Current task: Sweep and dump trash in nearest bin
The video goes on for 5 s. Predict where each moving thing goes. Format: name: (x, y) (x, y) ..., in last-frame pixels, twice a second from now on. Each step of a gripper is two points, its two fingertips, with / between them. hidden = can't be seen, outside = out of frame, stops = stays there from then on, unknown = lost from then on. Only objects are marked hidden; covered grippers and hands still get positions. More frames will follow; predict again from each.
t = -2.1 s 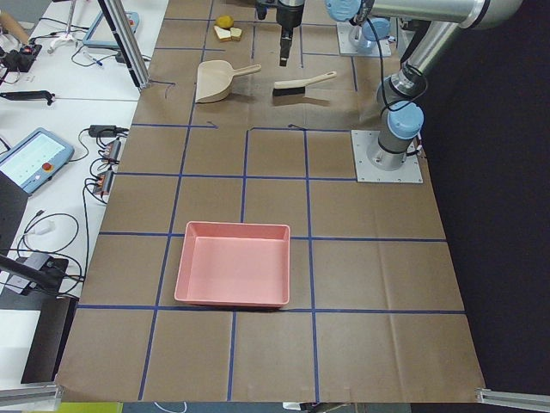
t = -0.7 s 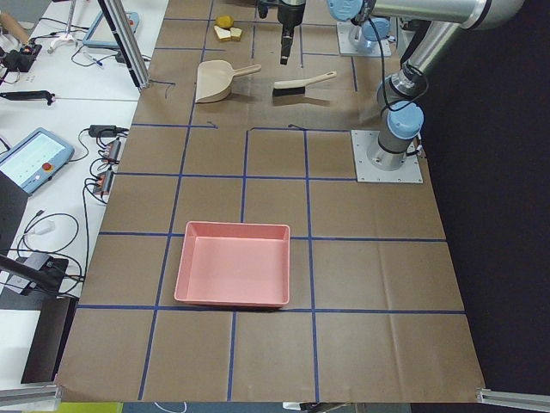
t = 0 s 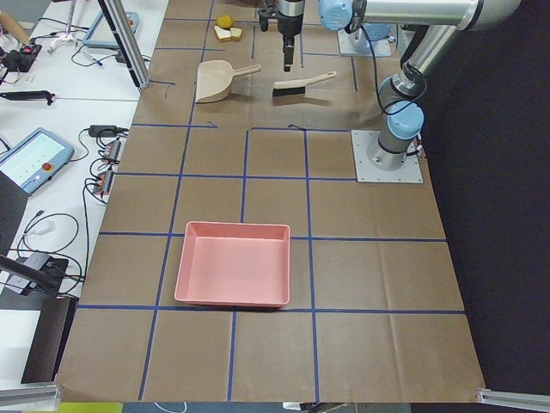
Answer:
robot's left gripper: (287, 72)/(286, 56) (295, 71)/(293, 56) (305, 72)/(302, 59) (310, 76)/(306, 62) (316, 81)/(312, 68) (319, 86)/(315, 73) (318, 85)/(315, 72) (322, 88)/(318, 76) (324, 90)/(320, 79) (323, 84)/(321, 80) (323, 81)/(322, 77)

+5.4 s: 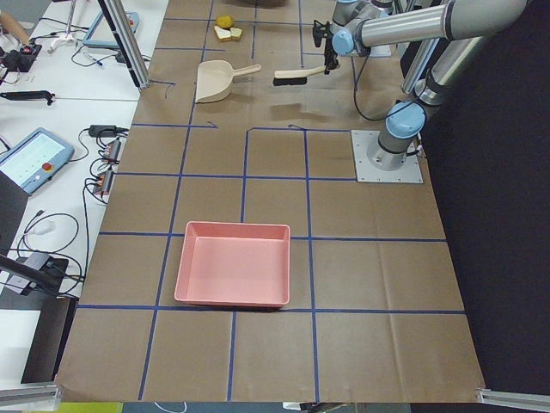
cream hand brush with black bristles: (299, 75) (281, 62) (264, 50) (255, 46) (254, 50) (252, 55) stops
robot's left gripper: (326, 77)/(324, 73) (314, 59)/(313, 55) (296, 46)/(296, 42) (287, 46)/(286, 42) (286, 52)/(285, 47) stops
robot's right gripper: outside outside outside outside (248, 17)/(250, 5) (245, 47)/(245, 34) (243, 69)/(244, 55) (244, 83)/(244, 69) stops

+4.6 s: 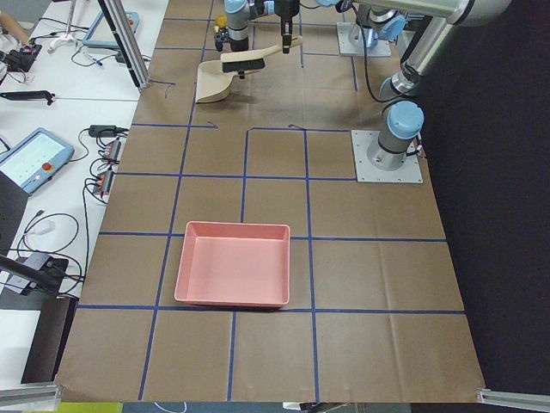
beige dustpan: (218, 80) (216, 77) (213, 73) (211, 70) (211, 55) (216, 39) (223, 23) (227, 13) hidden hidden hidden
robot's right gripper: (244, 83)/(244, 70) (243, 82)/(244, 73) (243, 80)/(243, 75) (238, 73)/(238, 69) (238, 56)/(238, 51) (244, 39)/(244, 34) (251, 16)/(250, 11) outside outside outside outside

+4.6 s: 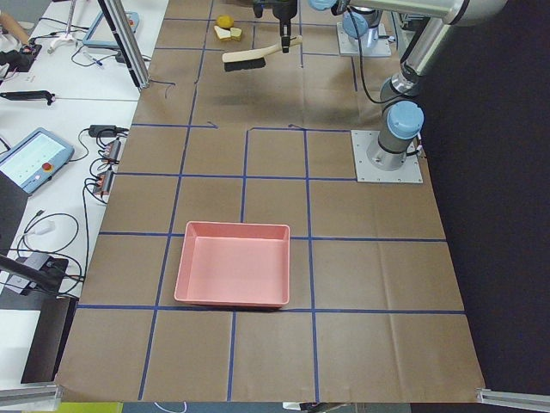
cream hand brush with black bristles: (253, 57) (251, 54) (247, 50) (234, 42) (222, 34) (220, 30) (219, 27) (220, 28) (222, 32) (224, 35) (228, 35)
beige dustpan: hidden hidden (240, 0) (237, 1) (234, 3) (233, 5) (233, 7) stops
robot's left gripper: (287, 54)/(286, 49) (288, 53)/(287, 49) (277, 49)/(277, 45) (263, 48)/(263, 43) (248, 37)/(248, 33) (243, 32)/(244, 29) (243, 33)/(243, 29) (243, 36)/(244, 32) (247, 42)/(247, 39) (247, 45)/(248, 42) (252, 46)/(253, 43)

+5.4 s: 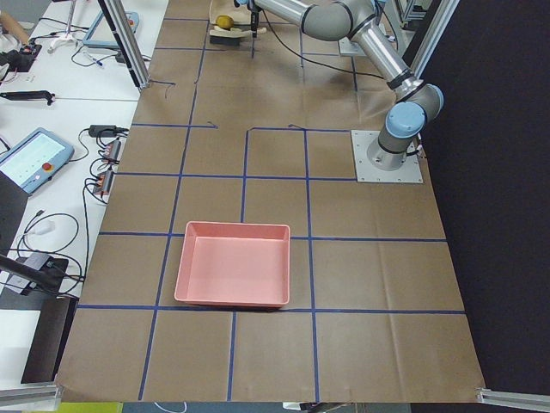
cream hand brush with black bristles: (231, 35) (237, 28) (242, 20) (243, 11) (245, 3) (245, 2) (242, 8) (240, 14) (237, 21) (240, 26) (243, 24)
round yellow lump: (224, 22) (223, 14) (223, 6) stops
larger pale yellow chunk: (222, 31) (225, 26) (229, 21) (228, 21) (228, 21) (228, 21) hidden hidden hidden (229, 19) (229, 19)
smaller pale yellow chunk: (235, 32) (239, 25) (242, 18) stops
robot's left gripper: (254, 44)/(255, 42) (259, 37)/(259, 34) (265, 31)/(266, 27) (269, 24)/(269, 20) (272, 14)/(271, 10) (268, 14)/(268, 9) (262, 28)/(262, 24) (264, 32)/(264, 29) stops

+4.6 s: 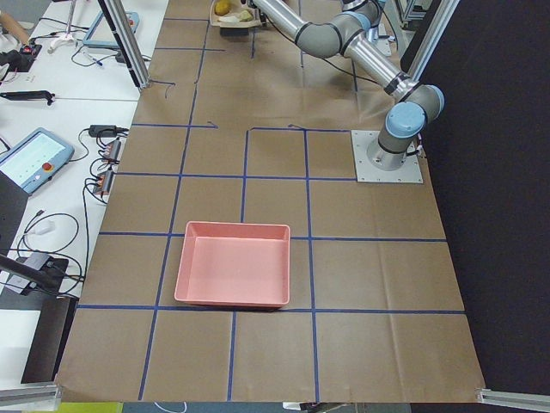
cream hand brush with black bristles: (240, 27) (244, 24) (248, 20) (249, 16) (247, 11) (241, 8) (227, 11) (216, 15) (228, 37) (242, 56) (266, 65)
robot's left gripper: (265, 34)/(264, 30) (266, 34)/(266, 31) (267, 31)/(267, 28) (272, 21)/(272, 17) (271, 14)/(271, 9) (257, 17)/(257, 13) (242, 13)/(242, 10) (240, 20)/(239, 16) (246, 40)/(245, 36) (272, 61)/(272, 56) (294, 65)/(294, 61)

